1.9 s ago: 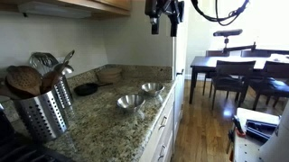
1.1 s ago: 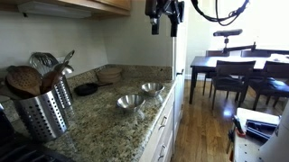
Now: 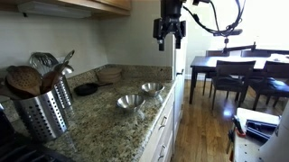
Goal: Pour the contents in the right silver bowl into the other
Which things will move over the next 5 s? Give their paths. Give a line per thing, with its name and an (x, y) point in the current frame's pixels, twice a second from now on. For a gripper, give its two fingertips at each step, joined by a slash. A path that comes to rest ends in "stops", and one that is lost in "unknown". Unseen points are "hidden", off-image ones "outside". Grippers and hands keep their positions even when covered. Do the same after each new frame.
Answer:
black robot gripper: (162, 50)/(178, 48) (163, 60)/(178, 57) (162, 65)/(177, 62) (162, 68)/(177, 64) (161, 71)/(176, 66) (159, 75)/(174, 71) (158, 79)/(172, 76) (154, 83)/(169, 80) (156, 86)/(170, 83) (157, 86)/(171, 83) (157, 87)/(169, 85)

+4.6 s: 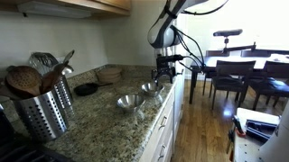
silver bowl: (153, 89) (153, 89) (153, 89) (152, 89) (150, 87) (151, 86) (156, 83) (154, 80) (152, 79) (151, 73) (149, 71)
small tan food pieces: hidden hidden hidden hidden hidden (151, 88) (156, 85) (154, 83) (151, 82) (150, 77) (148, 75)
black robot gripper: (157, 86)/(172, 83) (157, 87)/(169, 85) (157, 88)/(166, 87) (159, 88)/(161, 88) (157, 86)/(159, 86) (158, 84)/(160, 83) (162, 80)/(164, 79) (160, 78)/(162, 77) (157, 75)/(159, 75) (156, 69)/(158, 69) (153, 66)/(155, 66)

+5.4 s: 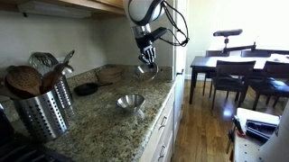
silver bowl: (147, 72) (145, 75) (143, 76) (139, 77) (139, 77) (139, 78) (137, 80) (134, 81) (132, 81) (130, 80) (128, 79)
small tan food pieces: (145, 77) (144, 79) (142, 81) (139, 82) (139, 82) (138, 83) (136, 85) (133, 86) (131, 86) (129, 85) (127, 84)
black robot gripper: (150, 68)/(152, 68) (148, 70)/(150, 69) (145, 70)/(147, 70) (142, 71)/(144, 71) (141, 71)/(143, 71) (141, 71)/(143, 71) (139, 73)/(141, 73) (137, 73)/(138, 73) (135, 72)/(136, 72) (133, 71)/(134, 71) (131, 71)/(133, 70)

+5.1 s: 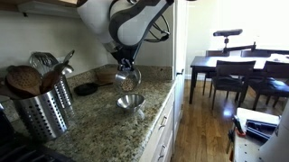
small tan food pieces: (127, 84) (129, 85) (132, 86) stops

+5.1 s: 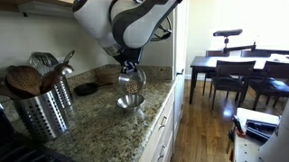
small tan food pieces: (132, 86) (131, 86) (131, 90) (132, 92) (132, 92) (132, 93) (131, 98) (130, 102) (130, 106) stops

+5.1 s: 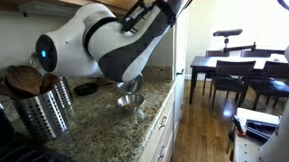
silver bowl: (130, 81) (127, 85) (126, 88) (128, 86) (133, 79) (140, 79) (145, 79) (149, 79) stops
black robot gripper: (130, 71)/(131, 70) (127, 75)/(128, 74) (126, 78)/(127, 77) (128, 76)/(129, 75) (136, 70)/(137, 69) (144, 70)/(145, 69) (150, 71)/(151, 70) (155, 71)/(156, 71) stops

